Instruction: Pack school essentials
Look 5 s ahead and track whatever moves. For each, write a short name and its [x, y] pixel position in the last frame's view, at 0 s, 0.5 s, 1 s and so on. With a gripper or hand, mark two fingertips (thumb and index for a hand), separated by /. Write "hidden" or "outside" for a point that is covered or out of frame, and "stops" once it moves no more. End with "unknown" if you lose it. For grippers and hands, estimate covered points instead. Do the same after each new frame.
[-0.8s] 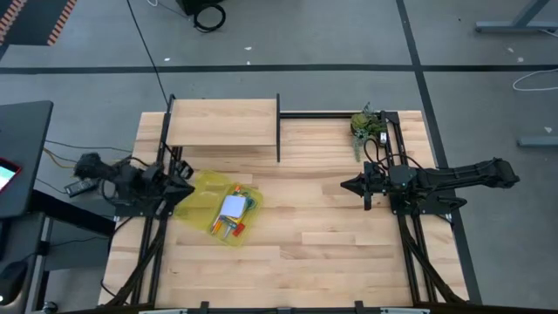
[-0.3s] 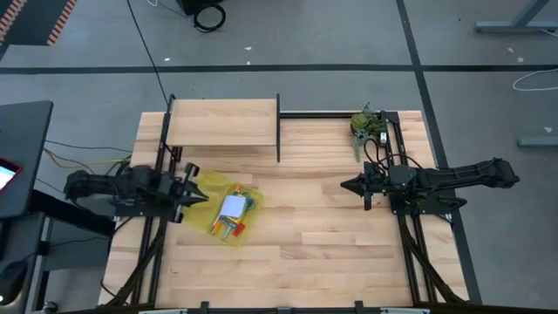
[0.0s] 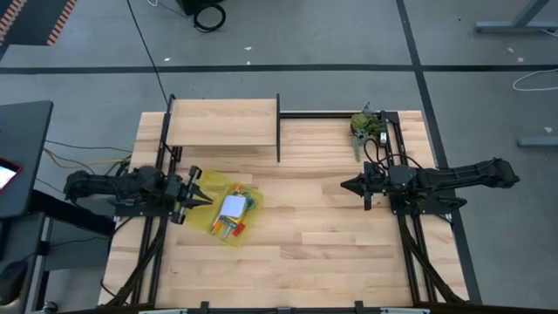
right gripper: [340, 183]/[340, 185] [340, 183]/[340, 185] [341, 178]/[341, 180] [340, 186]/[340, 188] [342, 196]/[342, 198] stops
human hand: outside outside outside outside outside outside outside [0, 301]/[13, 280] [0, 292]/[10, 269] [0, 286]/[8, 263] [0, 287]/[8, 265]

